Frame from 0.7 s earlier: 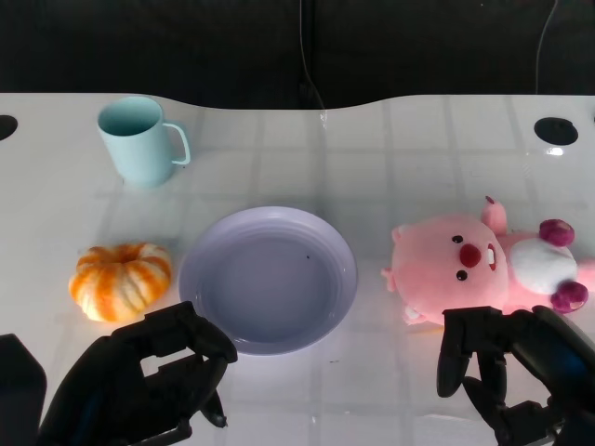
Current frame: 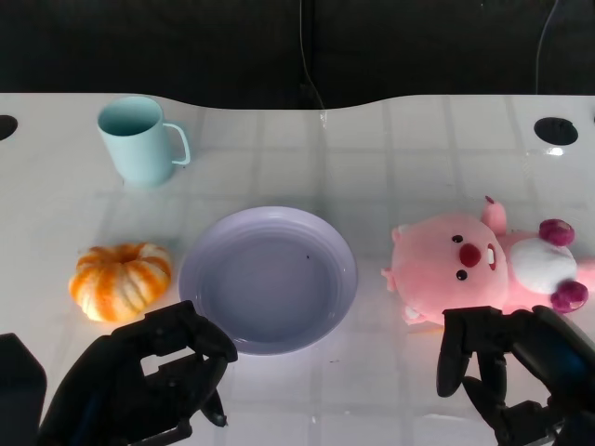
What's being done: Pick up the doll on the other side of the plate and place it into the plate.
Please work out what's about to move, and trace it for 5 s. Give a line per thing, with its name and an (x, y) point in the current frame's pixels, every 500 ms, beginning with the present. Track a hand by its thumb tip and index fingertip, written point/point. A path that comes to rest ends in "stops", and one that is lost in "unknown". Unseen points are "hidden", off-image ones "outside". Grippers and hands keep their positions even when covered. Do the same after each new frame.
pink plush doll: (483, 267) (483, 267) (483, 267) (483, 267) (482, 264) (478, 256) (474, 251) (470, 248) (467, 244) (464, 224) (446, 210)
right robot hand: (467, 380)/(445, 392) (485, 356)/(468, 324) (502, 332)/(491, 256) (519, 314)/(512, 220) (526, 305)/(519, 227) (520, 293)/(510, 224) (515, 284)/(502, 221) (510, 278)/(495, 218) (506, 272)/(489, 215) (504, 257)/(491, 195) (487, 243)/(476, 179)

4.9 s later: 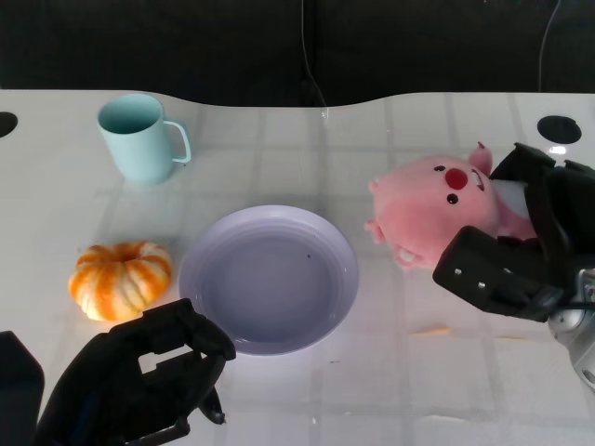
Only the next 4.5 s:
pink plush doll: (462, 208) (382, 217) (301, 226) (265, 247) (253, 263) (263, 265) stops
left robot hand: (217, 358)/(231, 356) (223, 359)/(237, 357) (228, 360)/(243, 358) (231, 361)/(246, 358) (232, 360)/(247, 357) (232, 360)/(246, 357) (229, 361)/(244, 358) (229, 363)/(244, 360) (229, 365)/(244, 362) (230, 368)/(244, 364)
right robot hand: (503, 244)/(492, 178) (426, 239)/(410, 179) (348, 233)/(329, 180) (313, 250)/(282, 195) (304, 269)/(268, 201) (319, 282)/(288, 189) (350, 312)/(314, 230) (393, 336)/(363, 287) (436, 359)/(412, 343) (480, 383)/(460, 399)

